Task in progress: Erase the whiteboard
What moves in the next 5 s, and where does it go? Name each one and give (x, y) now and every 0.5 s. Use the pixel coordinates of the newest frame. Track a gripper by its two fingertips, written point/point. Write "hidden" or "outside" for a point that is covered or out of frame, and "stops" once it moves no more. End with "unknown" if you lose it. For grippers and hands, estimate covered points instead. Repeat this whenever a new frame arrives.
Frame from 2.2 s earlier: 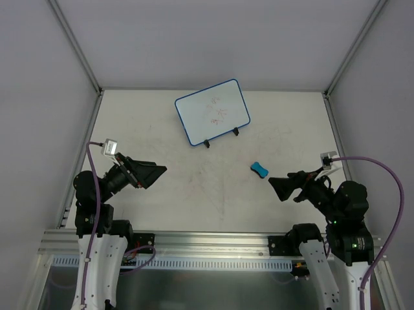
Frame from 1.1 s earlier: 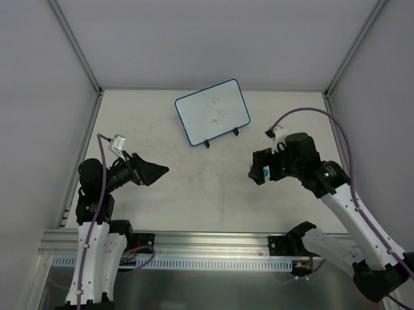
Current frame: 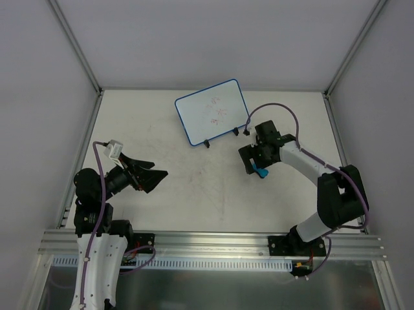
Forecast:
blue bone-shaped eraser: (259, 170) (259, 170) (258, 170) (258, 170) (258, 170) (258, 170) (255, 165) (250, 149) (244, 135) (235, 119) (225, 105)
robot's left gripper: (154, 163)/(166, 171) (154, 163)/(166, 171) (154, 163)/(166, 171) (155, 163)/(167, 172) (155, 163)/(167, 172) (155, 163)/(167, 172) (155, 163)/(167, 172) (153, 156)/(166, 158) (153, 123)/(163, 124) (152, 102)/(163, 99) (155, 82)/(165, 80)
robot's right gripper: (248, 172)/(264, 164) (250, 173)/(263, 168) (253, 173)/(263, 169) (254, 170)/(262, 167) (254, 170)/(262, 167) (256, 169)/(259, 167) (254, 166)/(258, 165) (247, 146)/(250, 146) (243, 133)/(247, 132) (234, 116)/(237, 115) (222, 95)/(225, 95)

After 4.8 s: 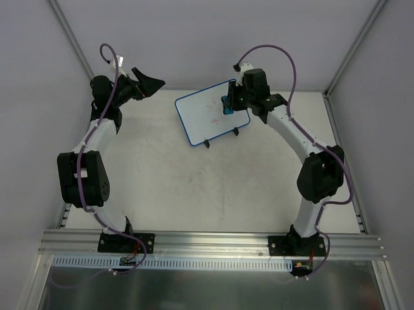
blue bone-shaped eraser: (227, 105) (221, 104) (221, 102) (219, 104) (218, 104) (218, 104) (217, 106) (214, 107) (208, 111) (200, 121) (200, 121)
robot's left gripper: (153, 85)/(164, 82) (160, 95)/(169, 92) (162, 104)/(170, 98) (174, 103)/(180, 99) (179, 104)/(184, 101) (183, 105)/(185, 103) stops
robot's right gripper: (226, 103)/(230, 103) (220, 99)/(224, 99) (220, 101)/(224, 100) (219, 102)/(223, 101) (217, 102)/(221, 101) (217, 102)/(221, 101) (217, 105)/(221, 104) (215, 105)/(219, 105) (207, 110)/(211, 109) (200, 119)/(203, 118) (199, 120)/(203, 120)

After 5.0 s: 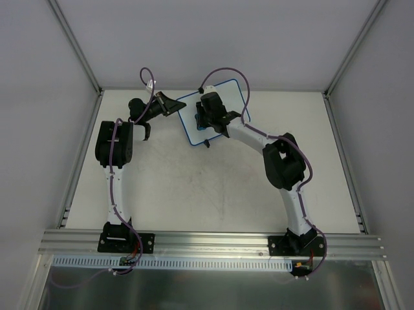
blue bone-shaped eraser: (200, 121) (203, 120) (207, 118) (203, 111) (212, 105) (216, 104) (228, 101) (228, 101) (205, 107) (212, 107) (228, 110)
robot's right gripper: (199, 120)/(203, 120) (203, 119)/(206, 119) (210, 116)/(214, 117) (201, 108)/(205, 108) (209, 104)/(213, 104) (216, 102)/(220, 103) (228, 99)/(232, 100) (227, 99)/(230, 100) (203, 106)/(206, 106) (212, 106)/(216, 106) (230, 109)/(233, 110)

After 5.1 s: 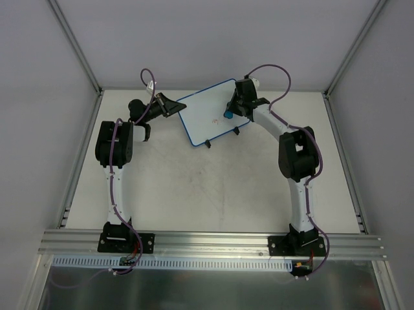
blue bone-shaped eraser: (230, 110) (222, 112) (207, 114) (207, 117) (219, 119) (230, 122) (228, 123) (215, 124) (210, 127) (226, 137) (256, 151)
robot's right gripper: (230, 109)/(233, 110) (224, 110)/(228, 111) (206, 113)/(210, 113) (203, 114)/(206, 114) (218, 118)/(222, 119) (230, 120)/(234, 122) (227, 121)/(231, 123) (213, 124)/(217, 125) (201, 122)/(204, 122) (223, 131)/(227, 130) (254, 148)/(258, 148)

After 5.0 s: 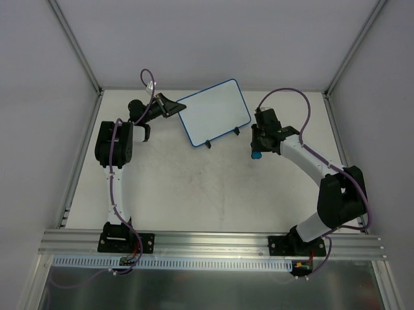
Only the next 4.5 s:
blue bone-shaped eraser: (256, 150) (258, 161) (257, 165) stops
robot's left gripper: (186, 106)/(186, 106) (187, 108)/(187, 108) (187, 113)/(188, 110) (184, 116)/(187, 112) (176, 120)/(178, 113) (172, 125)/(173, 117) (166, 131)/(167, 124) (159, 128)/(167, 123) (144, 147)/(160, 144) (143, 159)/(159, 156)
robot's right gripper: (254, 148)/(258, 148) (259, 161)/(263, 161) (254, 163)/(269, 162) (253, 158)/(270, 157) (261, 151)/(283, 150) (289, 150)/(311, 155) (287, 164)/(309, 169) (288, 156)/(310, 160) stops

